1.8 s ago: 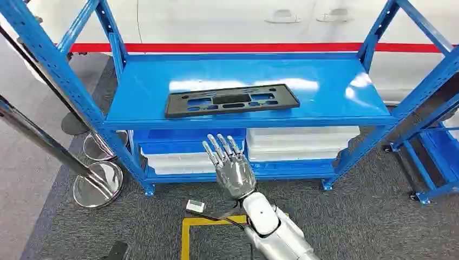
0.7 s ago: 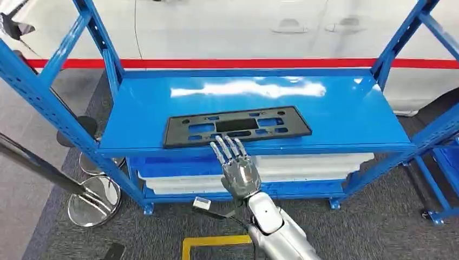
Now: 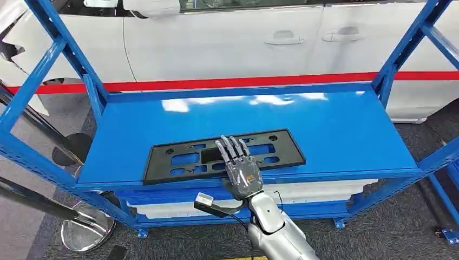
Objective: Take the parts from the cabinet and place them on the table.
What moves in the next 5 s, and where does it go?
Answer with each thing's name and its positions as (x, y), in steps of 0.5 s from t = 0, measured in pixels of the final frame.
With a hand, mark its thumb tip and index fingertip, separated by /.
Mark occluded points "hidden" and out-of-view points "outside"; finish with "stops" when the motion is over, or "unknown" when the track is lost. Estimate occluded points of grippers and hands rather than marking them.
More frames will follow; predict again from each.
black license plate holder: (224, 156) (235, 159) (228, 153) (228, 154) (222, 150) (214, 150) (215, 160) (218, 180) (221, 183) (225, 183) (228, 185)
right robot hand: (224, 175)/(217, 141) (231, 167)/(224, 140) (230, 159)/(227, 150) (230, 159)/(226, 150) (227, 158)/(223, 149) (236, 164)/(237, 158) (248, 177)/(252, 173) (249, 193)/(253, 189) (252, 197)/(257, 192) (256, 198)/(260, 193) (257, 200)/(262, 195)

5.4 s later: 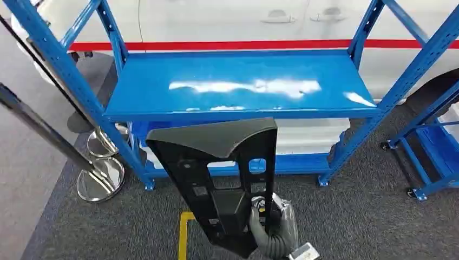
black license plate holder: (224, 189) (224, 190) (220, 194) (232, 201) (260, 207) (277, 206) (287, 204) (295, 201) (294, 198) stops
right robot hand: (255, 203)/(260, 198) (255, 203)/(260, 199) (253, 206)/(258, 201) (261, 215)/(267, 210) (282, 225)/(288, 220) (295, 230)/(301, 225) (302, 231)/(308, 226) (307, 231)/(314, 226) (305, 229)/(312, 225) stops

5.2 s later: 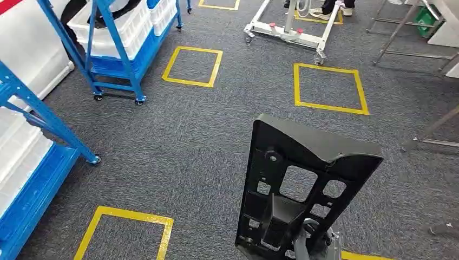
black license plate holder: (294, 194) (295, 197) (293, 196) (296, 196) (270, 192) (251, 187) (249, 192) (247, 197) (241, 198) (234, 201) (233, 202)
right robot hand: (304, 227)/(311, 223) (304, 228)/(310, 224) (303, 229)/(310, 225) (304, 229)/(311, 225) (285, 219)/(292, 215) (271, 208)/(277, 204) (271, 214)/(277, 209) (271, 219)/(276, 214) (266, 219)/(272, 215) (261, 220)/(267, 216) (261, 222)/(267, 217)

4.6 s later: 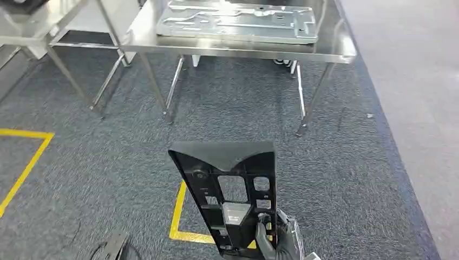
black license plate holder: (232, 201) (233, 202) (235, 200) (230, 209) (225, 217) (226, 221) (241, 207) (264, 172) (299, 129) (291, 124) (269, 131)
right robot hand: (260, 221)/(266, 216) (261, 222)/(267, 217) (263, 219)/(268, 215) (256, 227)/(262, 221) (249, 234)/(256, 227) (250, 239)/(257, 231) (264, 223)/(272, 213) (284, 185)/(292, 174) (303, 137)/(308, 123) (290, 123)/(286, 105) (268, 125)/(261, 104)

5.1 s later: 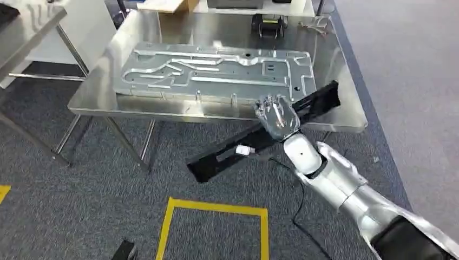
black license plate holder: (265, 132) (263, 125) (265, 118) (269, 113) (274, 109) (276, 116) (275, 122) (270, 118) (265, 115) (272, 115) (264, 105)
right robot hand: (263, 126)/(257, 105) (258, 122)/(249, 104) (260, 116)/(251, 97) (267, 109)/(258, 88) (274, 102)/(265, 79) (280, 110)/(273, 86) (284, 113)/(279, 89) (286, 106)/(284, 80) (288, 98)/(289, 71) (279, 89)/(274, 63) (280, 88)/(275, 63)

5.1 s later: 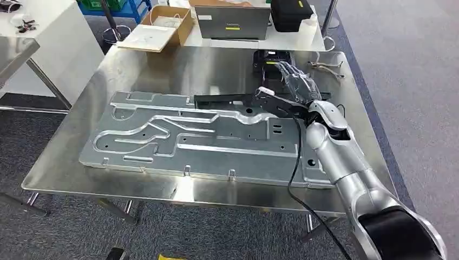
black license plate holder: (262, 103) (264, 88) (266, 73) (268, 57) (261, 45) (265, 36) (257, 23) (268, 15) (289, 11) (334, 18) (372, 25)
right robot hand: (281, 88)/(276, 64) (282, 94)/(276, 70) (283, 100)/(276, 77) (284, 106)/(276, 83) (295, 166)/(296, 147) (329, 244)/(336, 233) outside outside outside outside outside

